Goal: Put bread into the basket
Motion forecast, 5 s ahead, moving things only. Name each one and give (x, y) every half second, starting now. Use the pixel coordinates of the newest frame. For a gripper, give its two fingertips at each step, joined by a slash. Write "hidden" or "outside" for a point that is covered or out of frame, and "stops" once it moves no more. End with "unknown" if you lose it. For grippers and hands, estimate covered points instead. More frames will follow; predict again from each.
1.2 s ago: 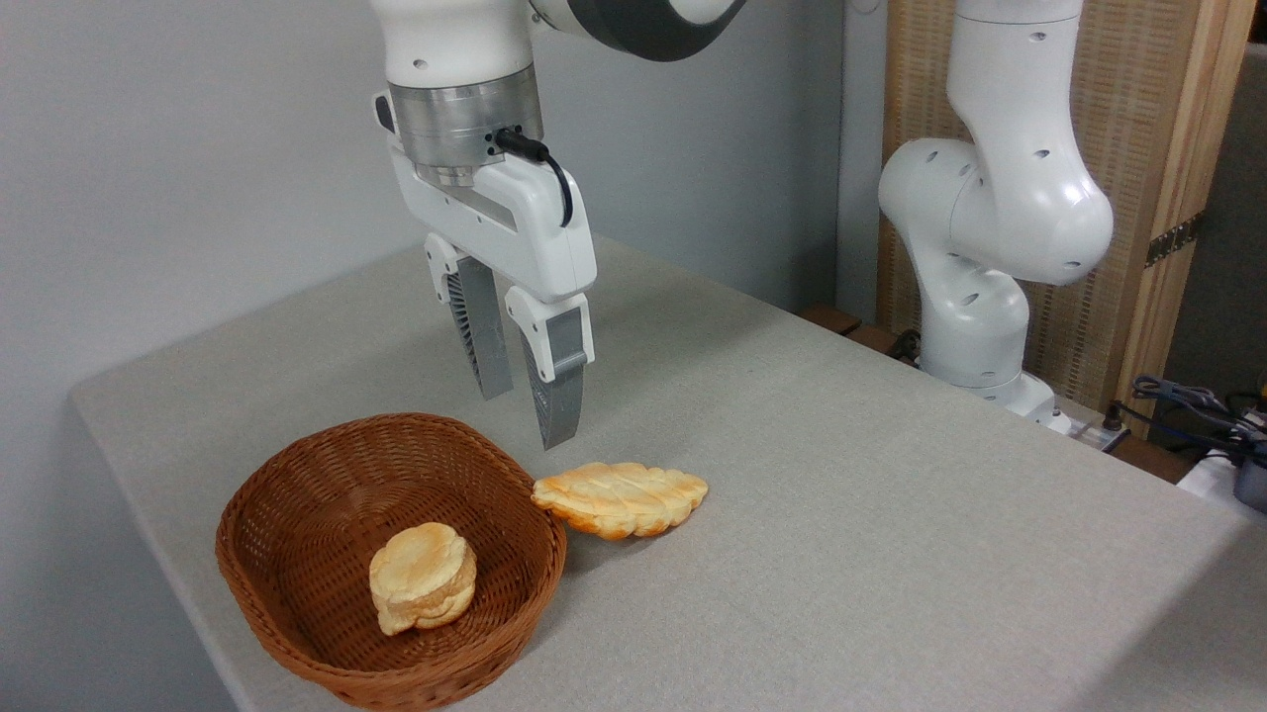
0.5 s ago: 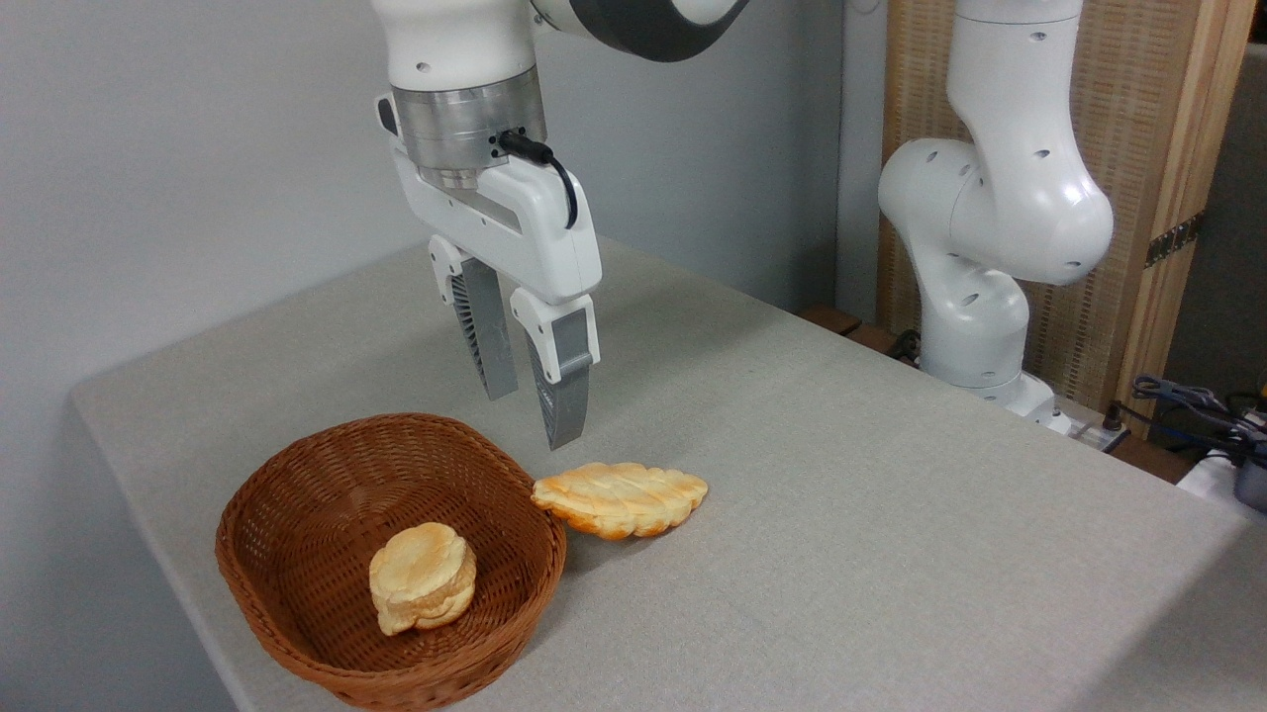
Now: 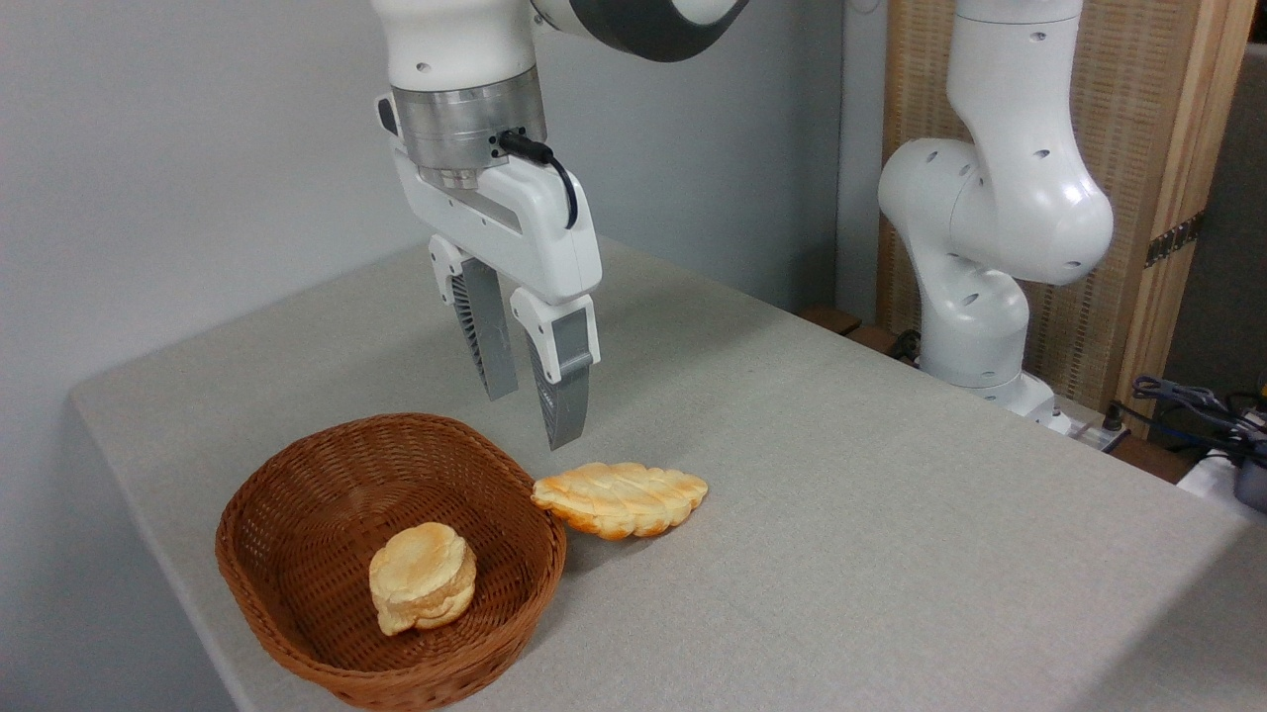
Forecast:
oblong golden pastry: (620, 500) (620, 500) (620, 500) (620, 500) (620, 500) (620, 500) (620, 501) (619, 502) (609, 487) (542, 455) (436, 439)
robot gripper: (503, 396)/(564, 445) (512, 397)/(575, 445) (554, 415)/(612, 466) (585, 445)/(637, 497) (595, 473)/(646, 521) (596, 484)/(645, 529) (599, 489)/(641, 527) (603, 490)/(638, 522) (597, 473)/(629, 502) (533, 439)/(567, 472) (428, 423)/(461, 459)

